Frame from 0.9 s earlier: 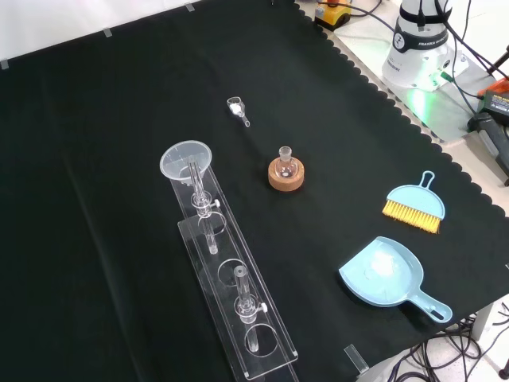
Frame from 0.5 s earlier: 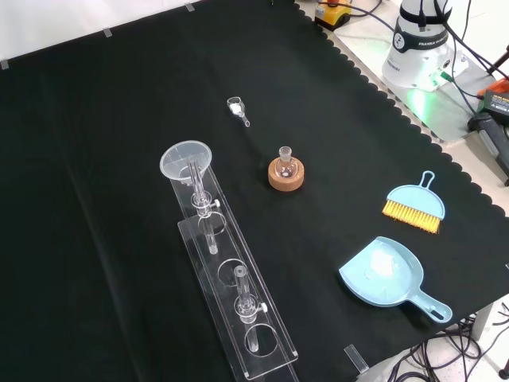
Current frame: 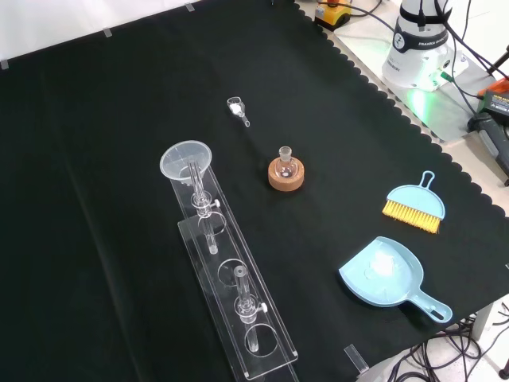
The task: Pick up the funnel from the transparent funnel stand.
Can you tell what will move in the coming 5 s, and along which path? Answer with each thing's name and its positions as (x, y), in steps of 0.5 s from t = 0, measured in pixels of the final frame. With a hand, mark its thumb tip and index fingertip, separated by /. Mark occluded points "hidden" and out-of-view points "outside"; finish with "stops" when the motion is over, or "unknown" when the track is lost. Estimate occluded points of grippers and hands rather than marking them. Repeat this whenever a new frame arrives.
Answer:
translucent plastic funnel: (186, 162) (186, 162) (186, 162) (186, 162) (186, 162) (186, 162) (186, 163) (187, 165) (187, 167) (195, 167) (191, 169)
five-fingered robot hand: outside outside outside (265, 22)/(200, 10) (223, 80)/(148, 63) (190, 134)/(107, 113) (195, 162)/(115, 147) (204, 182)/(126, 173) (213, 177)/(139, 168) (226, 171)/(162, 161) (221, 178)/(145, 165)

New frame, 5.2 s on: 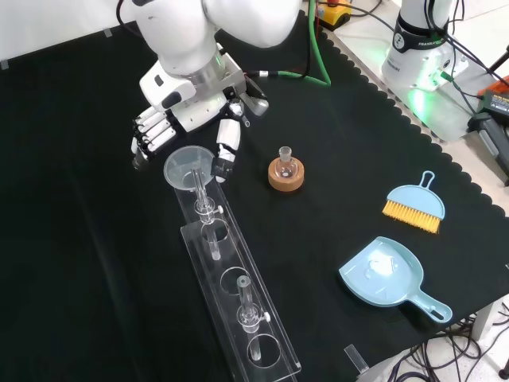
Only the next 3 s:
translucent plastic funnel: (190, 169) (190, 169) (192, 169) (192, 169) (200, 166) (204, 148) (200, 109)
five-fingered robot hand: (220, 181)/(138, 166) (217, 177)/(134, 164) (231, 192)/(150, 179) (228, 194)/(154, 181) (228, 191)/(166, 170) (226, 176)/(172, 144) (220, 142)/(164, 102)

